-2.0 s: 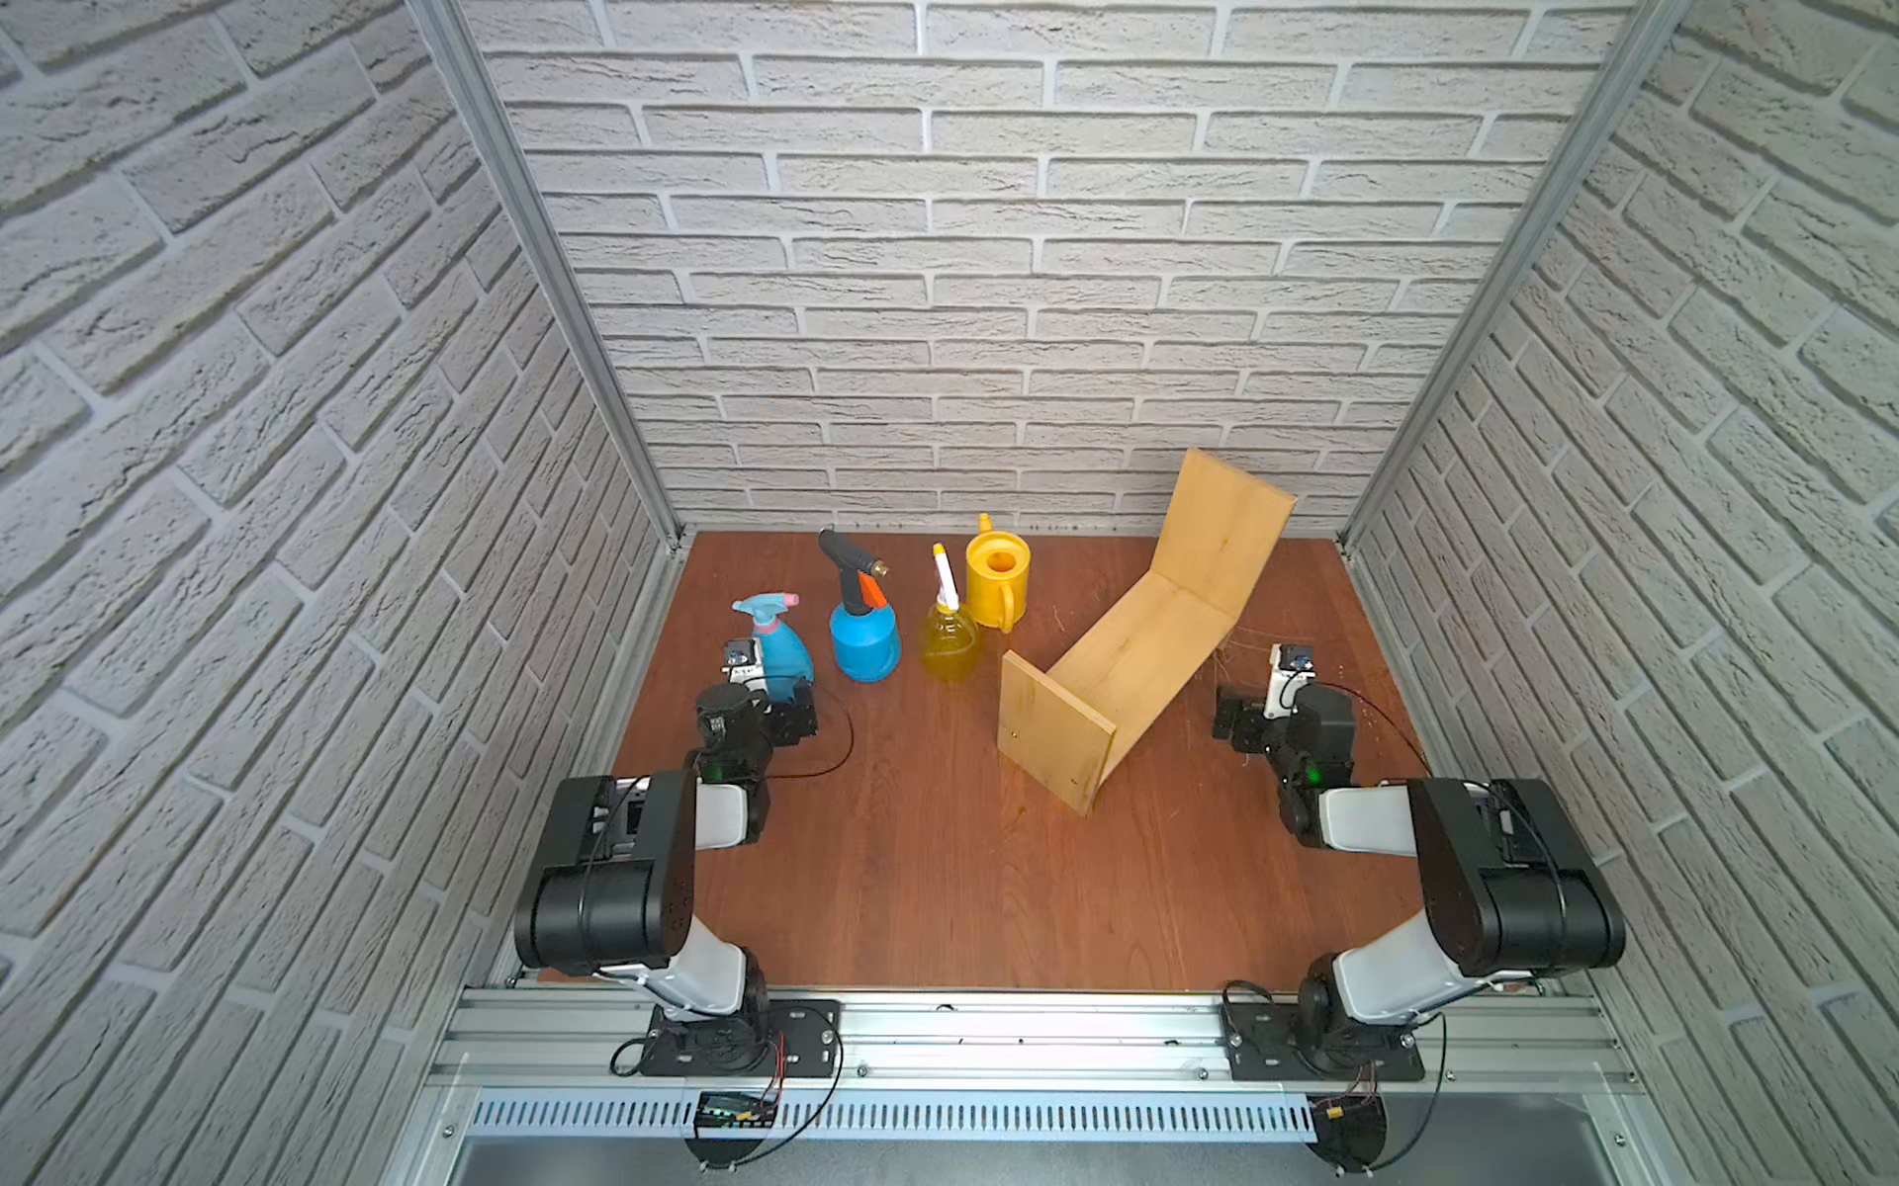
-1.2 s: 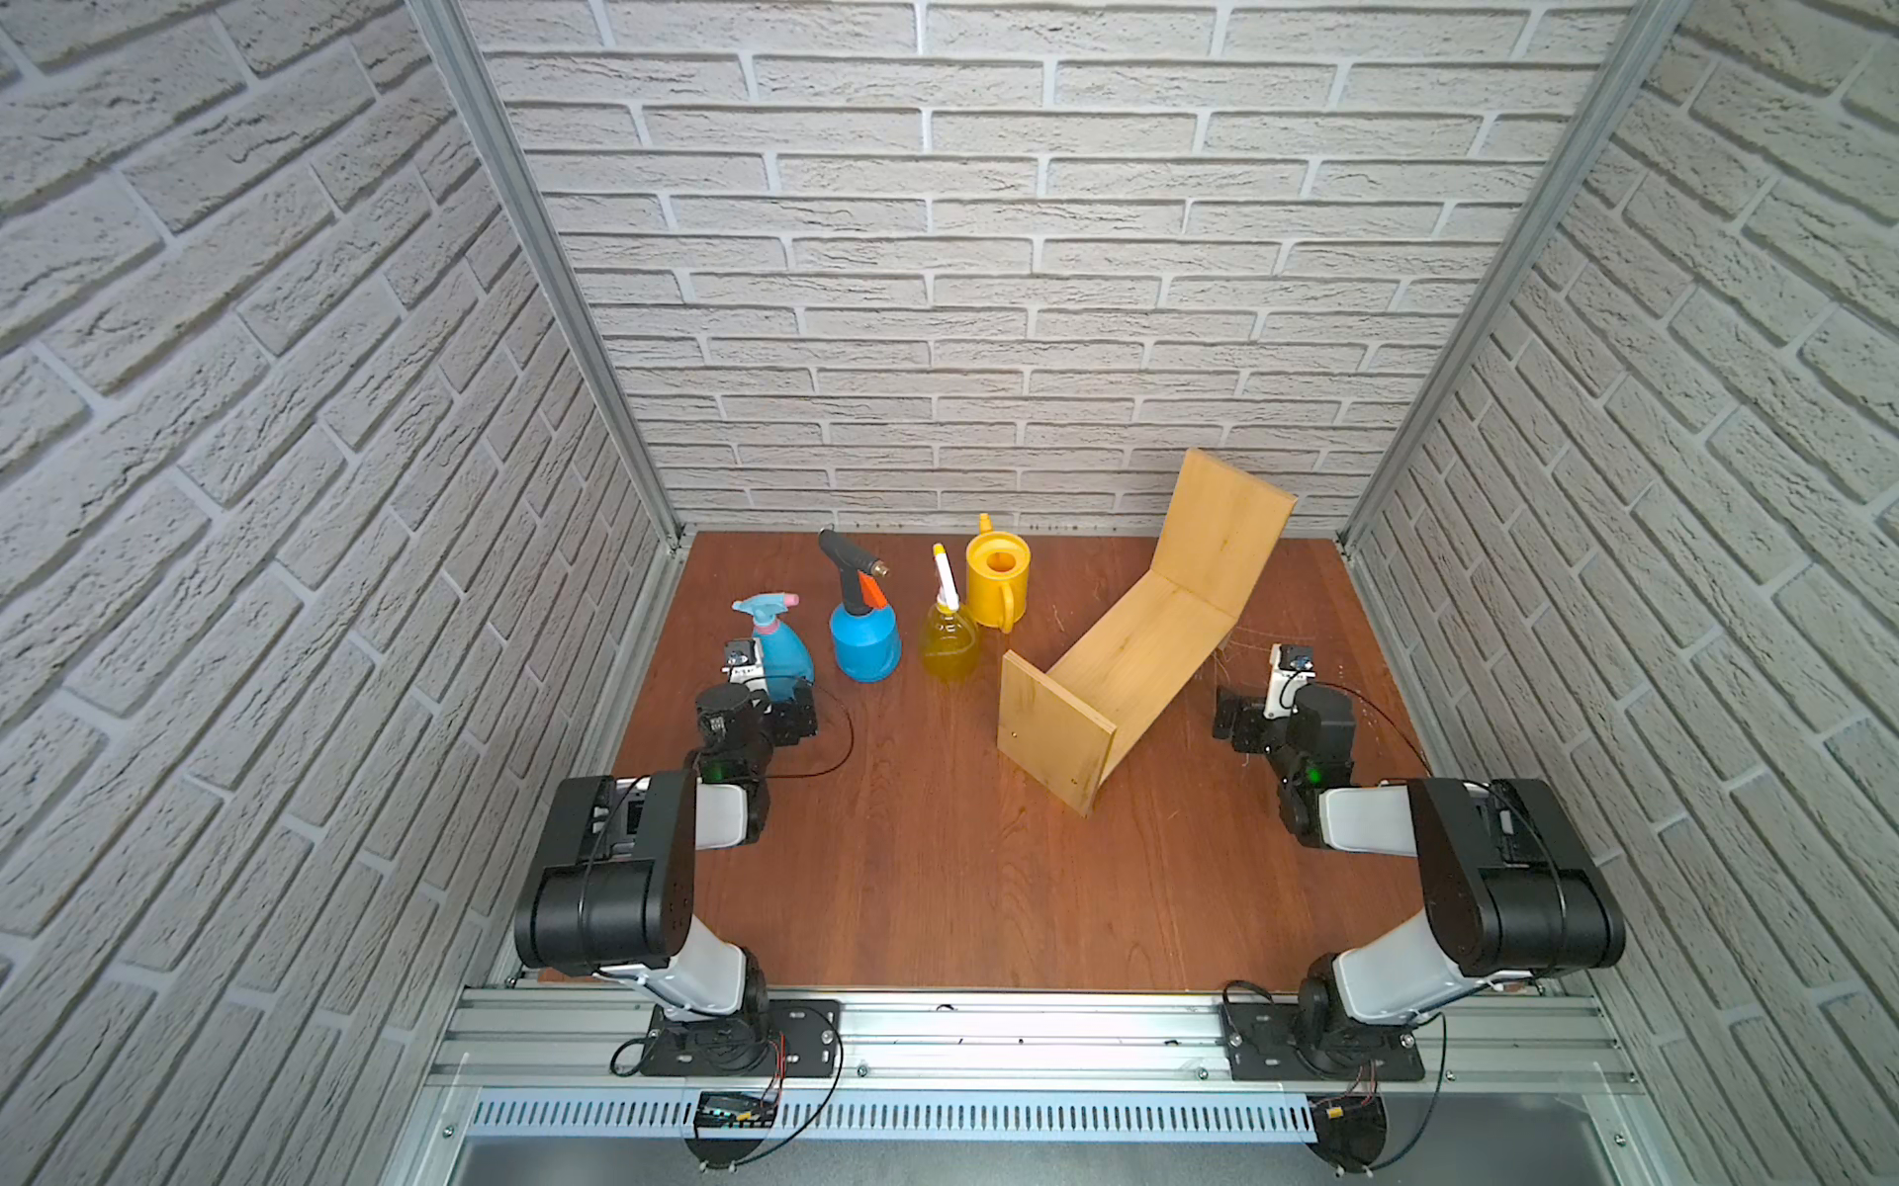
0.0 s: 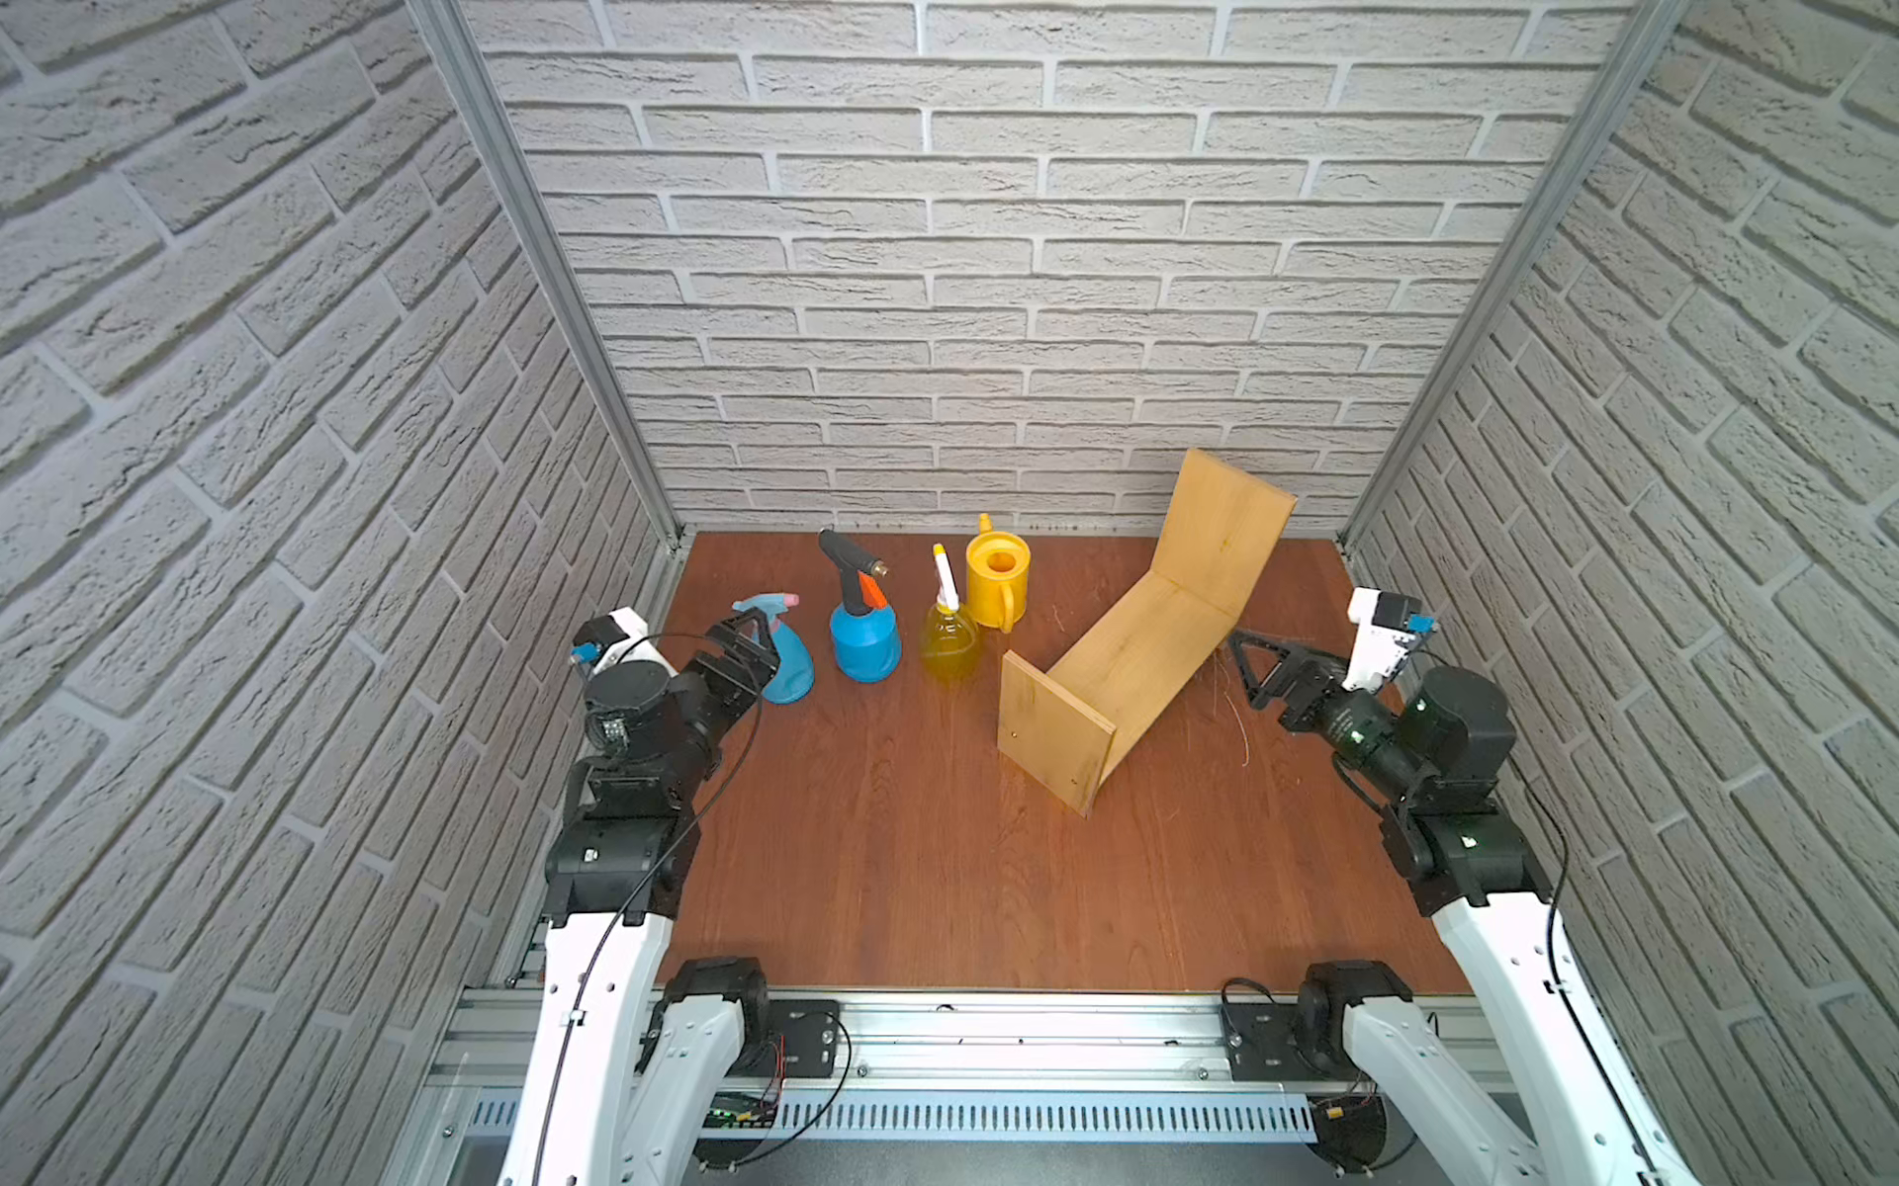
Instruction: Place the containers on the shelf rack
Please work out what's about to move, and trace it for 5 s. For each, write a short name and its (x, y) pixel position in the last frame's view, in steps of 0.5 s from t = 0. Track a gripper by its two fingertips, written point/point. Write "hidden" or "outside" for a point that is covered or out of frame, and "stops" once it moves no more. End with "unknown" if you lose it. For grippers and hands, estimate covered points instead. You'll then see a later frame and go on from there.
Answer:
yellow translucent spray bottle: (949, 623) (949, 623) (949, 623) (949, 623) (949, 623) (949, 623) (949, 623) (947, 591) (979, 557) (1135, 571) (1190, 625)
robot's left gripper: (718, 669)/(763, 617) (870, 641)/(931, 609) (825, 620)/(891, 582) (789, 622)/(858, 585) (772, 623)/(843, 587) (771, 623)/(842, 588) (766, 628)/(837, 594) (771, 625)/(845, 601) (822, 613)/(896, 628) (980, 602)/(1040, 636) (1054, 613)/(1114, 635)
robot's right gripper: (1232, 633)/(1280, 643) (1044, 743)/(1090, 692) (983, 642)/(1038, 618) (928, 574)/(978, 572) (932, 584)/(971, 581) (937, 589)/(962, 587) (940, 583)/(955, 580) (942, 563)/(957, 558) (990, 513)/(1005, 507) (1170, 539)/(1186, 531) (1210, 599)/(1227, 592)

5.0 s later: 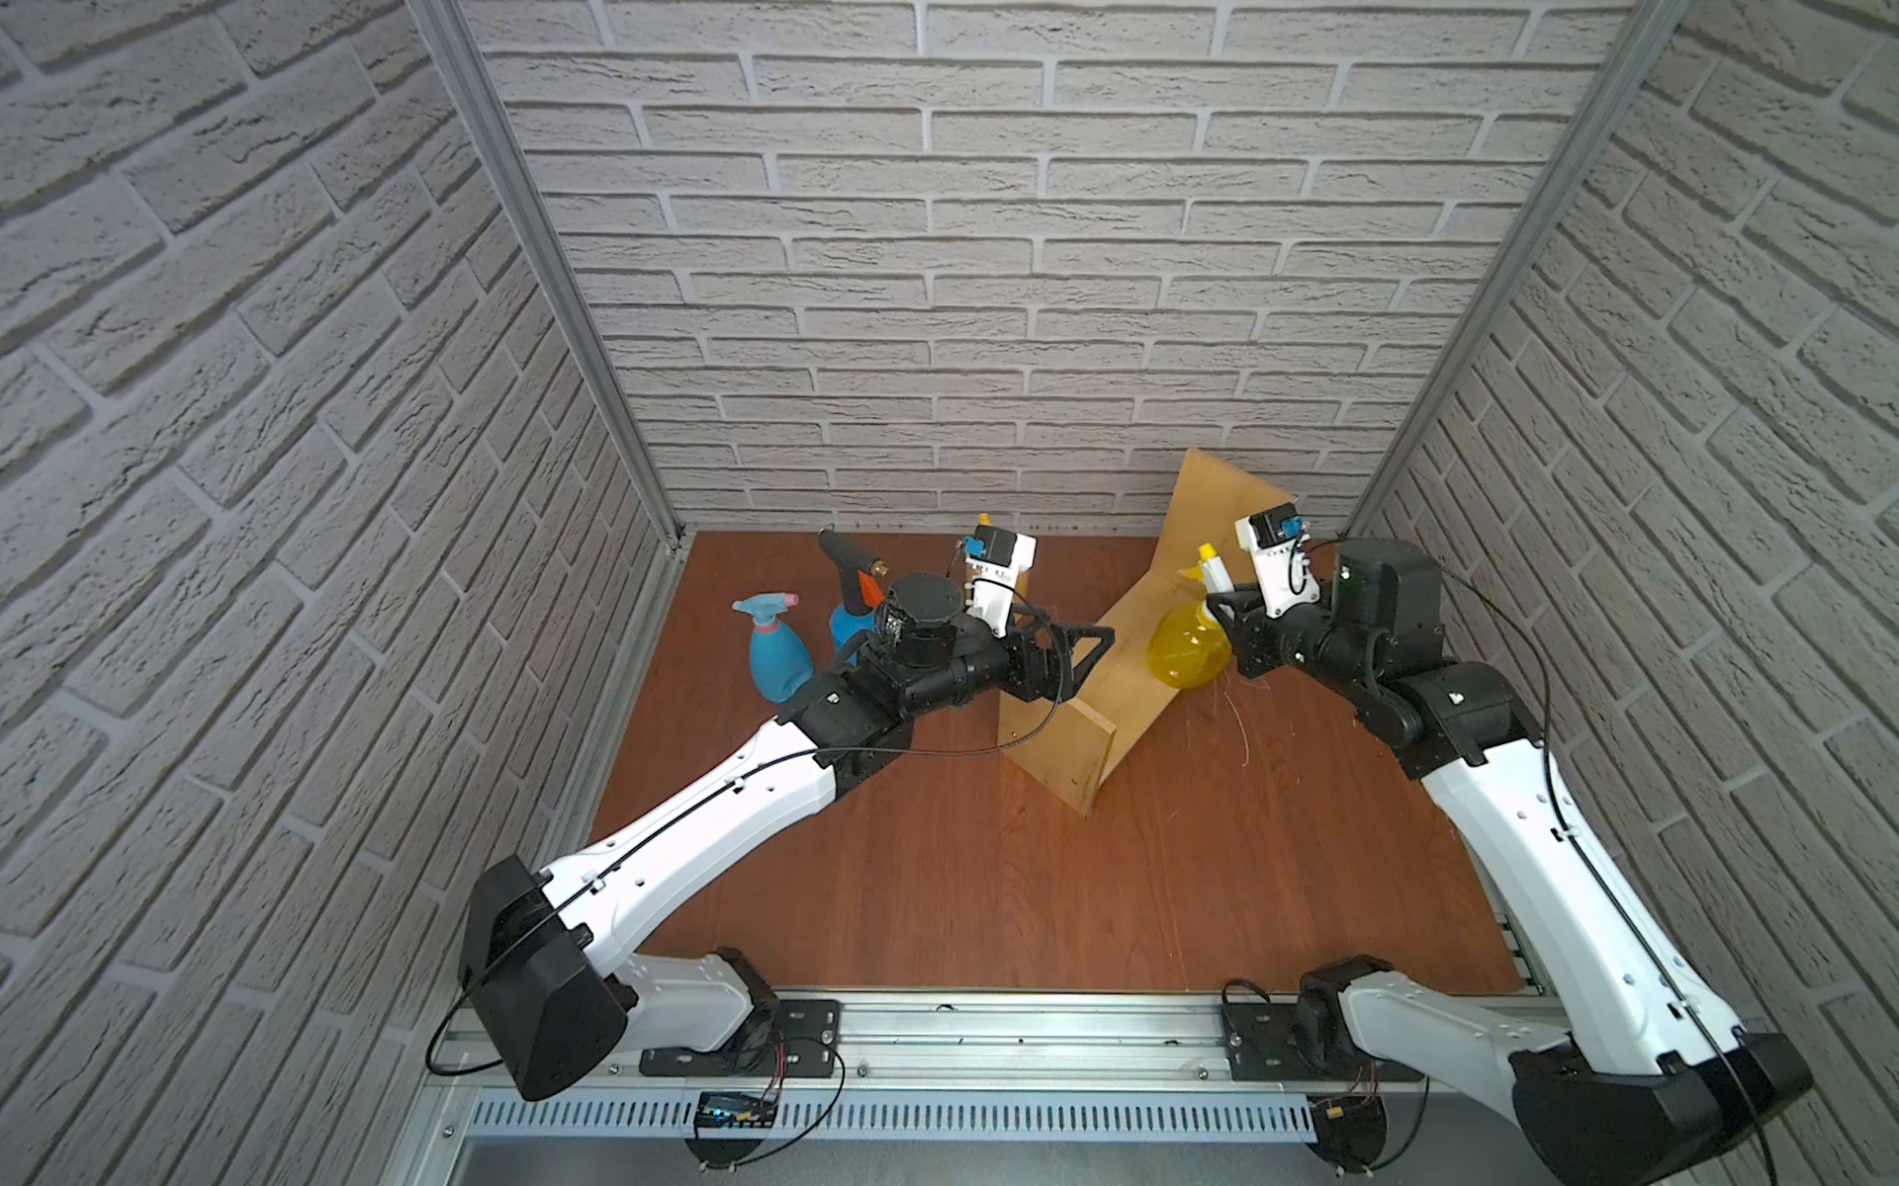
yellow translucent spray bottle: (1193, 629) (1171, 597) (1162, 566) stops
robot's left gripper: (1055, 613)/(1114, 635) (1031, 607)/(1093, 628) (1017, 610)/(1082, 630) (1013, 610)/(1080, 631) (1014, 611)/(1081, 633) (991, 607)/(1062, 629) (883, 599)/(965, 603) (771, 623)/(854, 600) (733, 726)/(804, 682) (728, 742)/(799, 695) (714, 728)/(791, 685)
robot's right gripper: (1210, 598)/(1227, 592) (1174, 556)/(1189, 550) (1161, 515)/(1175, 511) (1164, 510)/(1178, 507) (1158, 519)/(1188, 514) (1185, 515)/(1227, 512) (1212, 541)/(1254, 538) (1042, 612)/(1071, 580) (896, 614)/(938, 571) (858, 586)/(907, 549) (849, 587)/(887, 560)

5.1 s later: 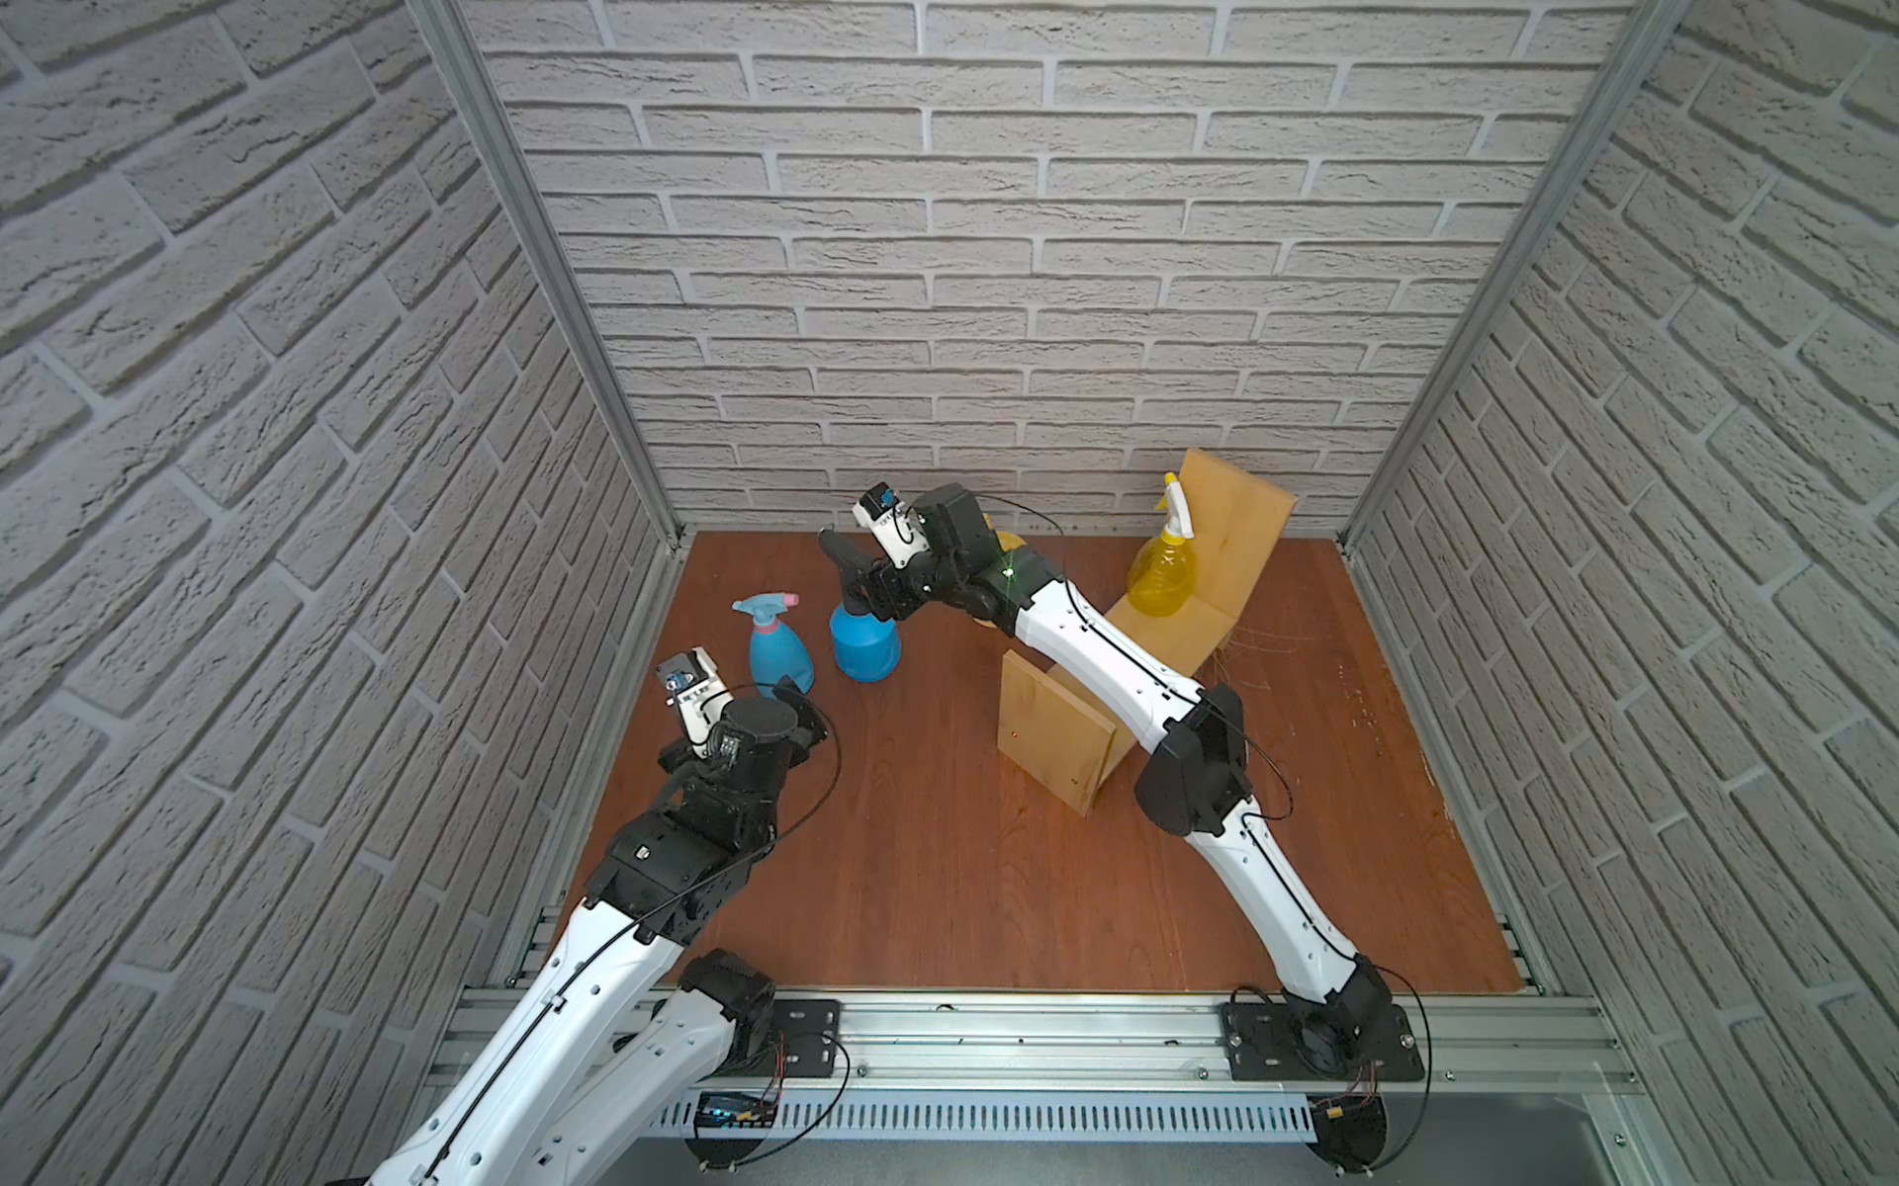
blue pump sprayer with black top: (860, 617) (858, 619) (861, 618) (886, 546) (1043, 482) (1147, 544) (1180, 589) (1175, 604) stops
robot's left gripper: (711, 726)/(789, 684) (704, 719)/(782, 677) (701, 714)/(782, 676) (753, 668)/(837, 665) (829, 589)/(907, 617) (974, 573)/(1032, 588) (1006, 585)/(1064, 596) (993, 590)/(1052, 599) stops
robot's right gripper: (850, 587)/(883, 562) (847, 570)/(864, 558) (853, 573)/(867, 561) (898, 484)/(913, 472) (1093, 425)/(1110, 412) (1193, 507)/(1214, 493) (1211, 541)/(1232, 533) (1182, 545)/(1202, 540) (1186, 537)/(1205, 533) (1195, 535)/(1214, 532) (1188, 536)/(1230, 528)

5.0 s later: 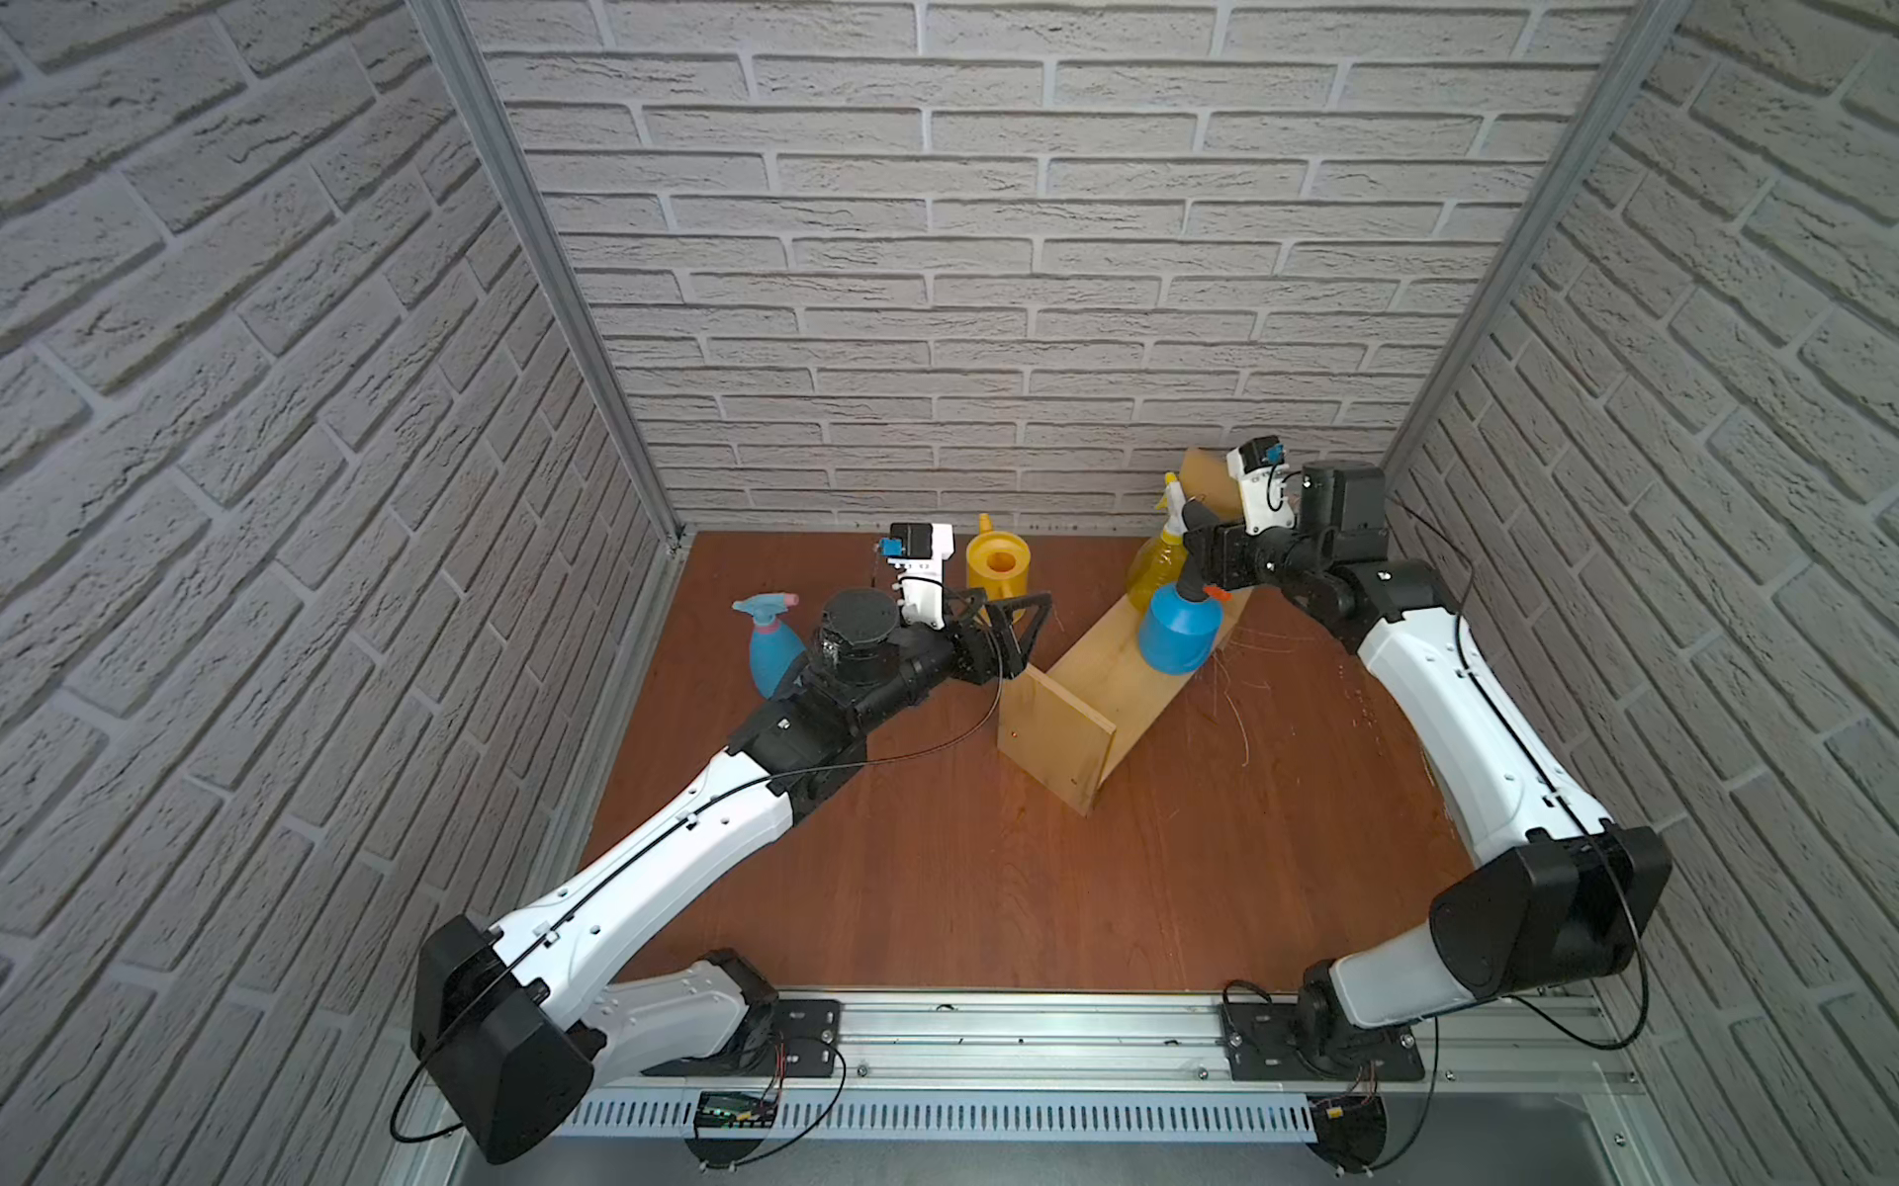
yellow watering can: (997, 578) (997, 578) (997, 578) (997, 578) (997, 578) (997, 578) (997, 578) (999, 576) (984, 588) (935, 626) (907, 664)
robot's left gripper: (987, 590)/(1048, 598) (987, 594)/(1048, 601) (965, 599)/(1032, 600) (903, 624)/(960, 585) (928, 568)/(959, 544) (949, 579)/(981, 557) (964, 582)/(996, 560) (976, 580)/(996, 566) (957, 586)/(972, 581) (889, 609)/(907, 608) (862, 662)/(880, 667)
robot's right gripper: (1188, 536)/(1230, 528) (1216, 520)/(1271, 510) (1227, 515)/(1273, 509) (1101, 581)/(1137, 570) (1103, 591)/(1146, 587) (1105, 595)/(1152, 589) (1105, 596)/(1151, 590) (1105, 604)/(1152, 598) (1105, 605)/(1152, 599) (1101, 613)/(1148, 600) (1057, 646)/(1084, 594)

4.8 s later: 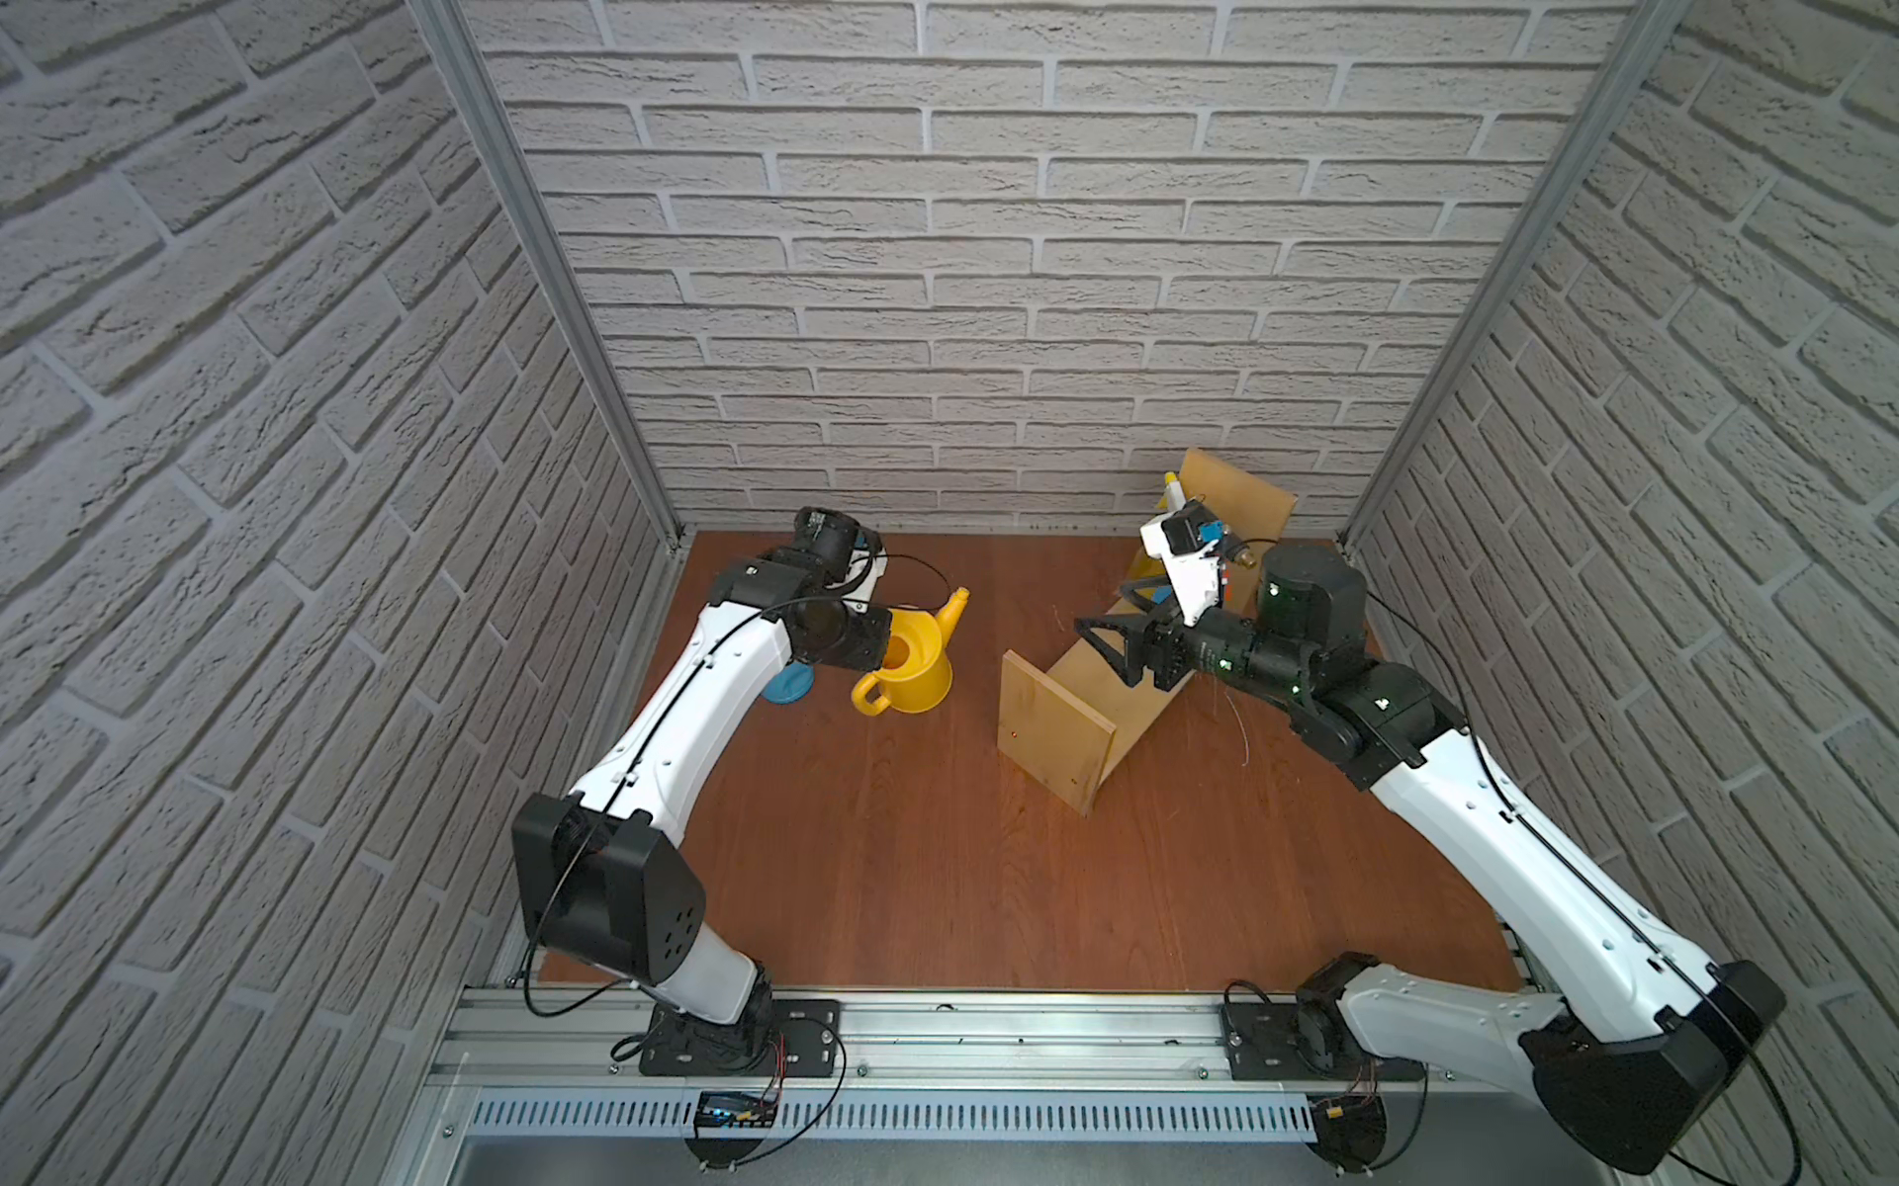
yellow watering can: (911, 658) (902, 673) (876, 663) (878, 656) (879, 649) (870, 638) (874, 598) (954, 544) (1073, 562) (1133, 586) (1114, 599)
robot's left gripper: (868, 645)/(886, 648) (851, 671)/(869, 674) (833, 697)/(845, 681) (856, 706)/(860, 685) (862, 699)/(863, 678) (860, 693)/(860, 665) (847, 682)/(844, 598) (834, 544)/(846, 498) (978, 605)/(1029, 616) (980, 637)/(1035, 633) (965, 632)/(1022, 626)
robot's right gripper: (1077, 622)/(1118, 590) (1027, 685)/(1039, 626) (938, 775)/(956, 702) (894, 745)/(916, 694) (892, 703)/(915, 669) (888, 684)/(897, 669) (902, 641)/(914, 627) (985, 587)/(998, 574) (1113, 598)/(1126, 588) (1162, 635)/(1176, 628) (1138, 626)/(1151, 619)

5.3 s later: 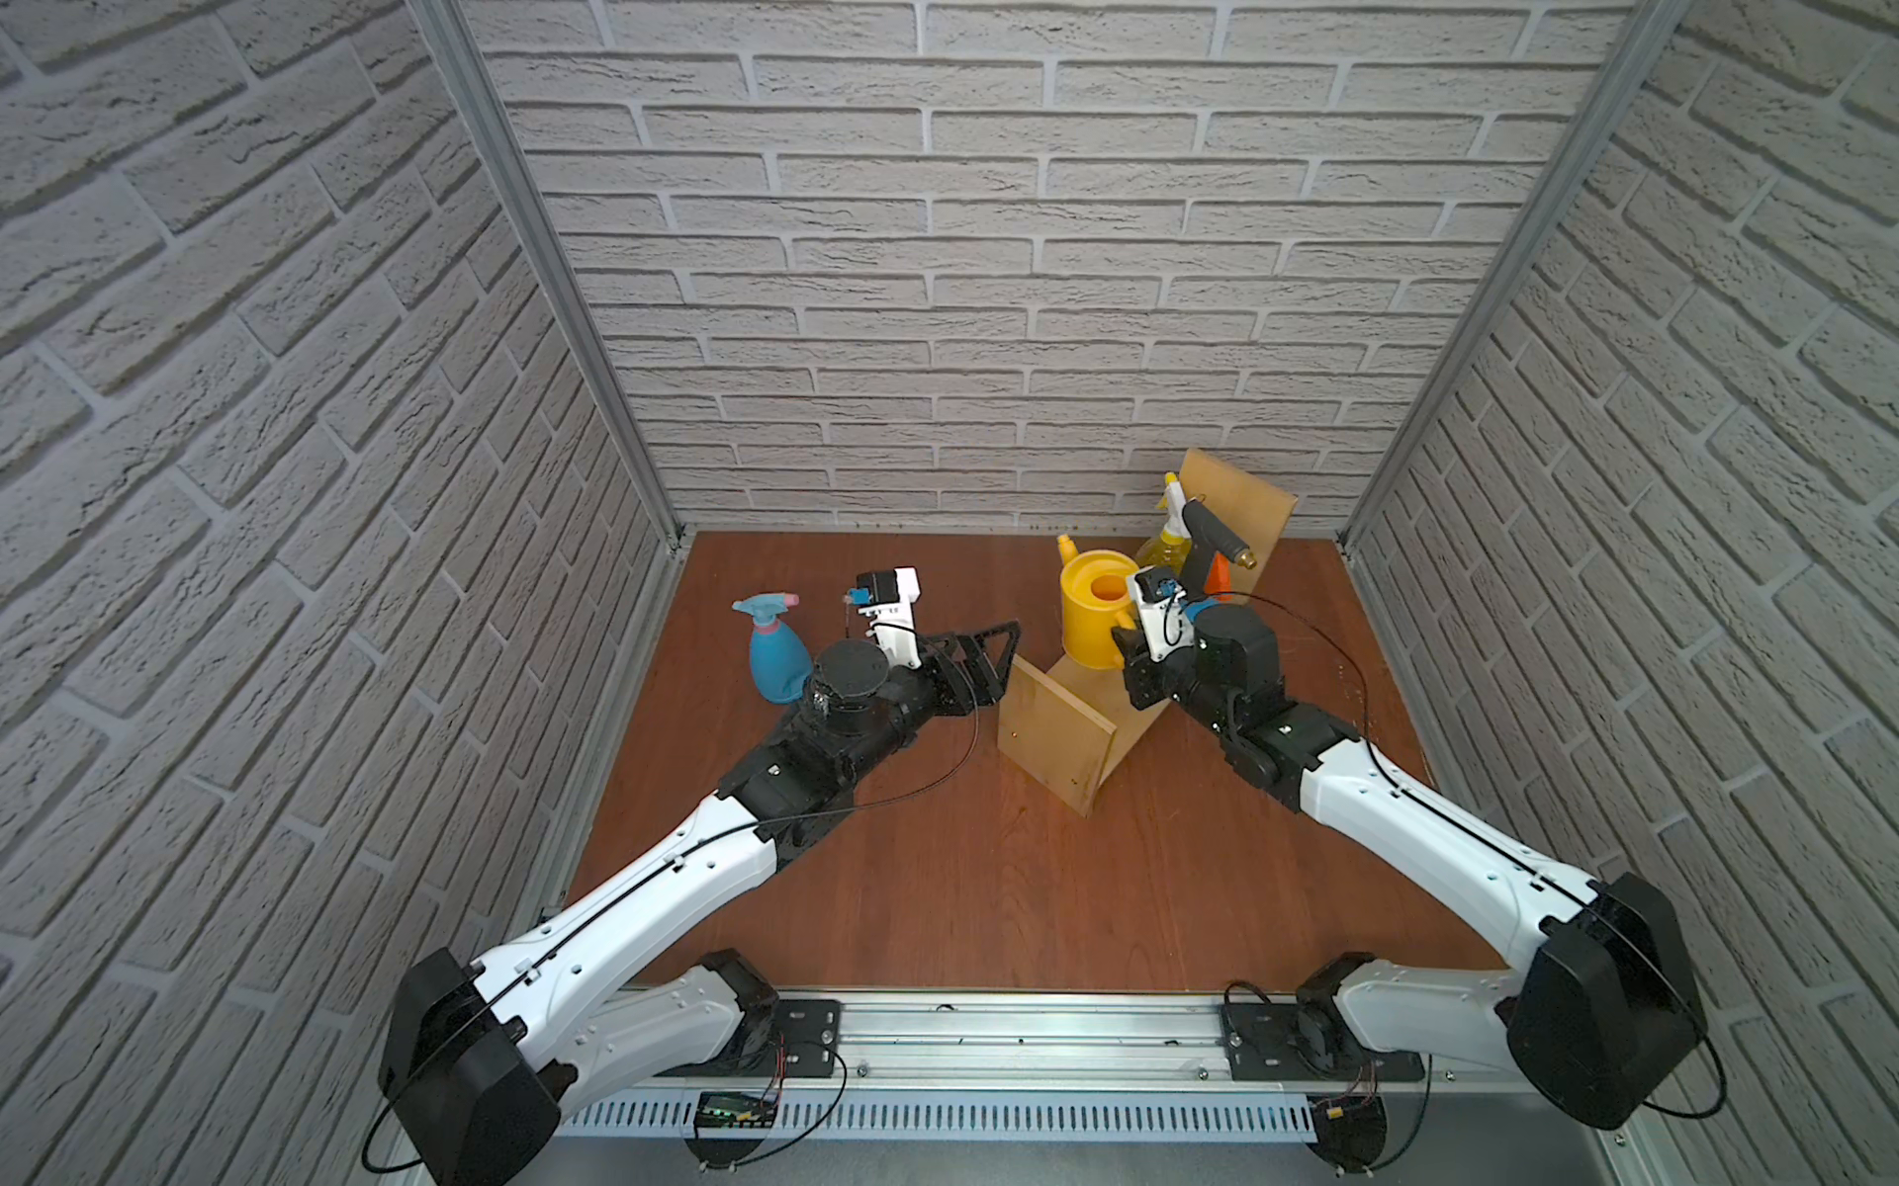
robot's left gripper: (961, 631)/(1018, 626) (955, 632)/(1013, 626) (954, 633)/(1012, 626) (952, 636)/(1011, 629) (951, 640)/(1009, 633) (941, 642)/(1000, 636) (885, 622)/(960, 609) (808, 645)/(894, 633) (718, 666)/(790, 618) (718, 655)/(751, 600) (739, 633)/(768, 583)
robot's right gripper: (1116, 630)/(1128, 624) (1100, 626)/(1112, 621) (1111, 623)/(1124, 618) (1111, 632)/(1126, 627) (1106, 641)/(1137, 632) (1111, 635)/(1150, 621) (1147, 628)/(1192, 607) (1114, 585)/(1145, 560) (1089, 590)/(1117, 567) (1074, 598)/(1100, 576) (1077, 608)/(1103, 584)

